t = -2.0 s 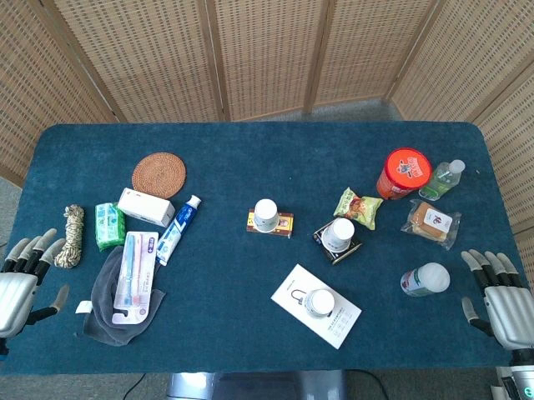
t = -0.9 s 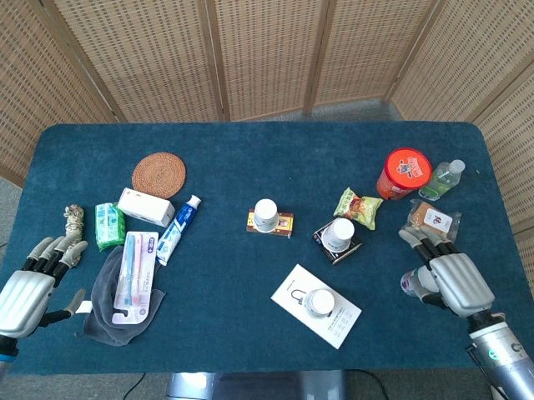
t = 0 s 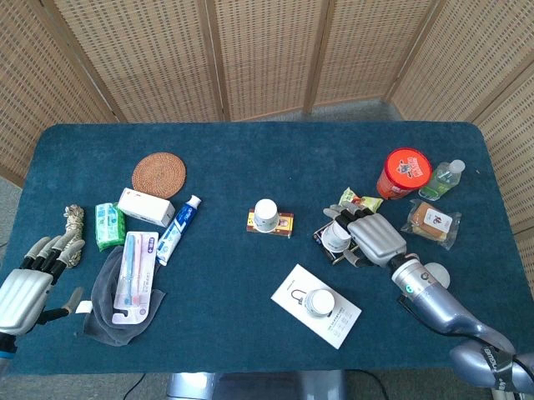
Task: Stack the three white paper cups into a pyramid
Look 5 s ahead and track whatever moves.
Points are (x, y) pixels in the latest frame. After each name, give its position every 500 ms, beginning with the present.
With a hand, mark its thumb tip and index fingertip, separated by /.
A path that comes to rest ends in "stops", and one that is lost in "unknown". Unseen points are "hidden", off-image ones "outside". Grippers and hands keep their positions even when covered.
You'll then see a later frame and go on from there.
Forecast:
white paper cup: (338, 235) (338, 235) (338, 236) (332, 243) (316, 255) (285, 267) (270, 266) (260, 266) stops
left robot hand: (80, 288)/(83, 242) (78, 286)/(79, 240) (76, 286)/(77, 239) (75, 284)/(75, 238) (73, 281)/(74, 234) (72, 280)/(72, 233) (70, 279)/(69, 233) (68, 279)/(66, 232) (67, 279)/(65, 232) (69, 279)/(68, 232) (74, 278)/(74, 232)
right robot hand: (345, 252)/(325, 212) (344, 250)/(325, 214) (343, 249)/(327, 221) (336, 253)/(322, 230) (321, 264)/(306, 242) (292, 274)/(274, 253) (276, 274)/(258, 253) (266, 274)/(248, 253) (264, 273)/(246, 251) (267, 273)/(247, 247) (273, 270)/(250, 238)

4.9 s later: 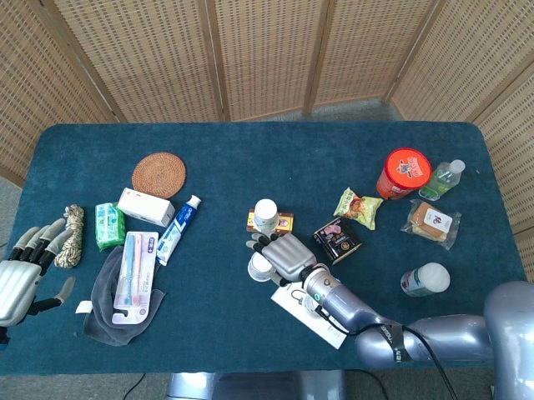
left robot hand: (73, 277)/(73, 231) (79, 281)/(81, 235) (101, 290)/(110, 245) (133, 291)/(149, 249) (174, 292)/(197, 253) (220, 307)/(247, 269) (257, 319)/(289, 285) (281, 320)/(315, 291) (302, 319)/(339, 295) (313, 314)/(343, 297) (319, 313)/(343, 300)
right robot hand: (270, 274)/(247, 243) (284, 253)/(262, 218) (318, 225)/(304, 188) (354, 210)/(345, 173) (385, 202)/(380, 162) (401, 198)/(400, 156) (412, 193)/(412, 150) (420, 192)/(422, 147) (428, 190)/(430, 145) (433, 191)/(435, 146) (436, 192)/(438, 148)

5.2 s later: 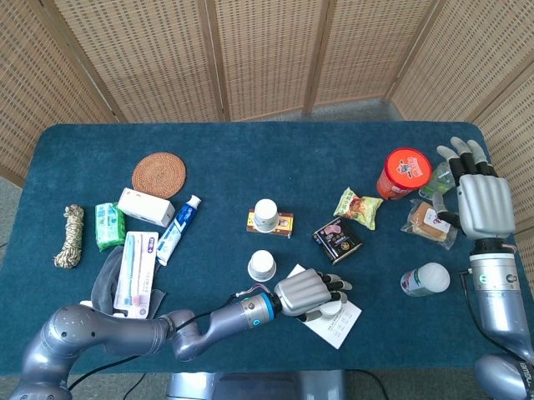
white paper cup: (327, 306) (321, 298) (295, 279) (243, 273) (191, 268) (193, 267) (207, 267) (222, 266) (229, 266) stops
left robot hand: (321, 313)/(345, 301) (315, 304)/(339, 290) (285, 288)/(311, 270) (232, 283)/(257, 262) (183, 279)/(204, 255) (187, 276)/(206, 255) (202, 274)/(220, 255) (218, 274)/(236, 256) (224, 274)/(243, 256) stops
right robot hand: (437, 193)/(439, 148) (437, 192)/(439, 148) (436, 190)/(437, 146) (433, 189)/(434, 146) (425, 193)/(425, 148) (423, 190)/(424, 148) (429, 191)/(430, 148) (438, 191)/(440, 148) (443, 191)/(446, 148) (447, 192)/(450, 149) (449, 193)/(453, 149)

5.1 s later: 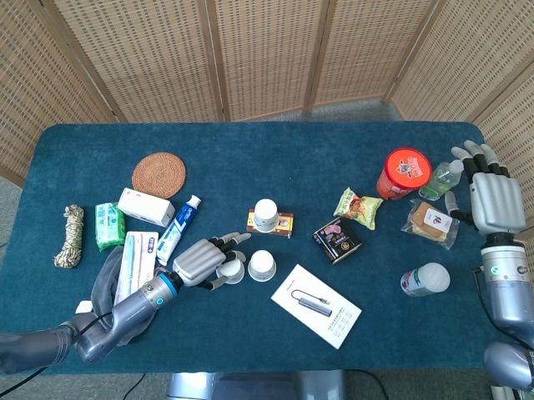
white paper cup: (266, 216) (266, 216) (266, 216) (266, 216) (266, 216) (266, 216) (266, 216) (266, 216) (266, 215) (268, 216) (259, 224)
left robot hand: (226, 277)/(244, 260) (227, 278)/(250, 253) (226, 276)/(252, 246) (224, 275)/(250, 244) (214, 256)/(240, 222) (225, 241)/(249, 207) (240, 228)/(264, 196) (257, 230)/(281, 199) (262, 224)/(280, 202) (263, 222)/(279, 203) (252, 230)/(271, 210)
right robot hand: (449, 193)/(453, 149) (450, 193)/(454, 149) (451, 193)/(455, 148) (450, 193)/(454, 148) (446, 194)/(450, 150) (453, 198)/(457, 153) (461, 202)/(467, 156) (473, 202)/(481, 157) (472, 203)/(480, 157) (469, 202)/(476, 157) (462, 202)/(469, 156)

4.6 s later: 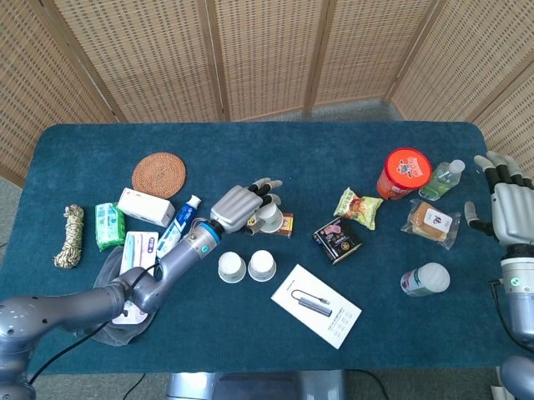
white paper cup: (269, 216) (256, 226) (248, 242) (243, 254) (242, 259) stops
left robot hand: (263, 222)/(279, 202) (249, 232)/(268, 212) (240, 248)/(261, 229) (234, 259)/(256, 241) (234, 265)/(256, 248) (235, 267)/(257, 249) (236, 266)/(262, 243) (234, 264)/(264, 235) (214, 260)/(244, 227) (163, 261)/(191, 220) (76, 279)/(88, 231)
right robot hand: (468, 202)/(476, 157) (461, 202)/(468, 156) (461, 202)/(467, 156) (461, 202)/(468, 157) (462, 203)/(469, 157) (463, 202)/(471, 157) (464, 202)/(471, 157) (465, 201)/(473, 156) (464, 202)/(472, 157) (459, 206)/(465, 160) (453, 221)/(454, 176)

